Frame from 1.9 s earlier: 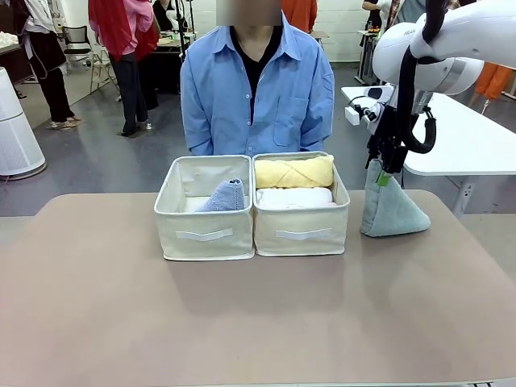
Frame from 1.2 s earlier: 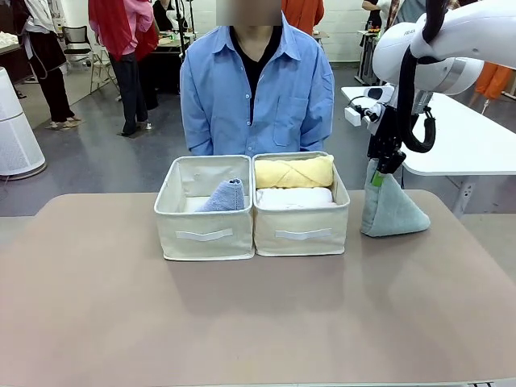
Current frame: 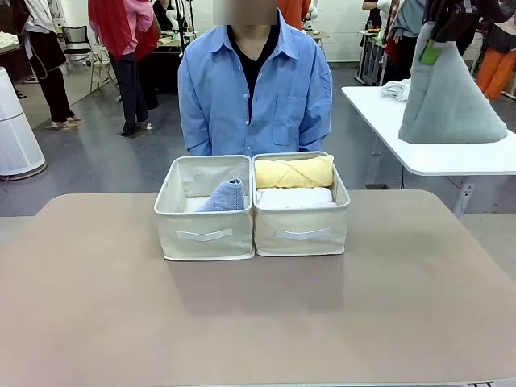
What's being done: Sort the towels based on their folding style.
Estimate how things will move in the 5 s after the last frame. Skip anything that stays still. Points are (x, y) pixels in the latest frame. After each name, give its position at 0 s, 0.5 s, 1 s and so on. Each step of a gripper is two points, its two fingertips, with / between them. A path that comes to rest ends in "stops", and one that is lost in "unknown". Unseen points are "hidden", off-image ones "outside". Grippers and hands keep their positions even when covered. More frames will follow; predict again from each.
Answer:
pale green triangular folded towel: (447, 97) (444, 98) (331, 91) (291, 96) (251, 101) (231, 114) (218, 127) (212, 139) (211, 149) (209, 157) (207, 163)
robot's right gripper: (423, 61)/(425, 64) (422, 61)/(424, 64) (312, 55)/(314, 59) (226, 68)/(226, 71) (220, 62)/(220, 65) (217, 68)/(217, 72) (195, 94)/(195, 98) (190, 105)/(189, 109) (190, 118)/(189, 122) (187, 129)/(186, 132) (180, 138)/(179, 141)

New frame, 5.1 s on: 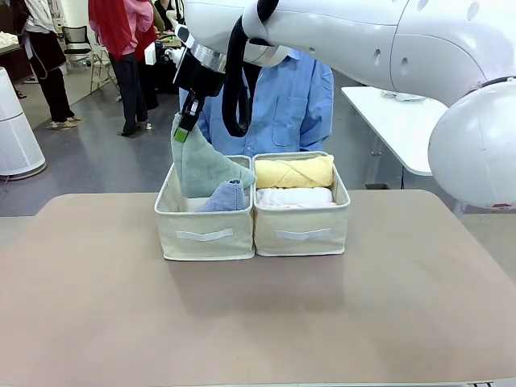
pale green triangular folded towel: (206, 164) (189, 157) (193, 161) (204, 163) (202, 177) (202, 188) (200, 192) (199, 196) (197, 197) (196, 195) (195, 193)
robot's right gripper: (180, 138)/(179, 141) (173, 124)/(172, 127) (174, 128)/(173, 131) (183, 132)/(182, 135) (186, 151)/(185, 153) (186, 165)/(185, 167) (186, 167)/(186, 170) (181, 188)/(181, 190) (180, 179)/(179, 193) (179, 178)/(178, 192) (180, 175)/(179, 192)

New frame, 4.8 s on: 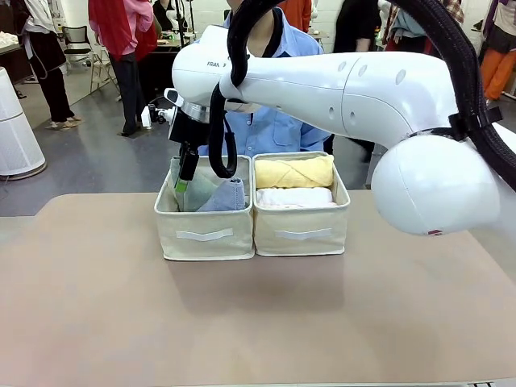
robot's right gripper: (180, 175)/(179, 192) (182, 169)/(181, 186) (216, 150)/(215, 167) (280, 188)/(274, 208) (289, 183)/(282, 204) (291, 178)/(283, 199) (290, 178)/(283, 200) (290, 178)/(289, 198) (369, 129)/(400, 151) (415, 124)/(431, 135) (412, 121)/(425, 130)

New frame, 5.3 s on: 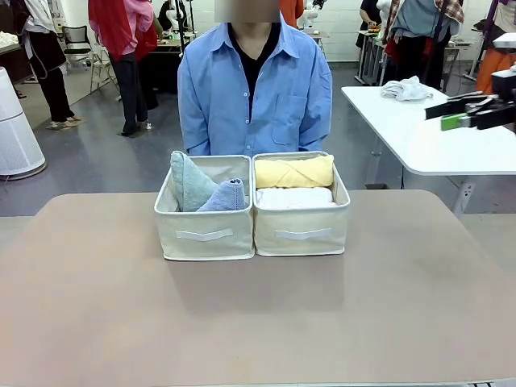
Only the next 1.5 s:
robot's right gripper: (430, 114)/(445, 123) (496, 108)/(514, 118) (497, 115)/outside (498, 115)/outside

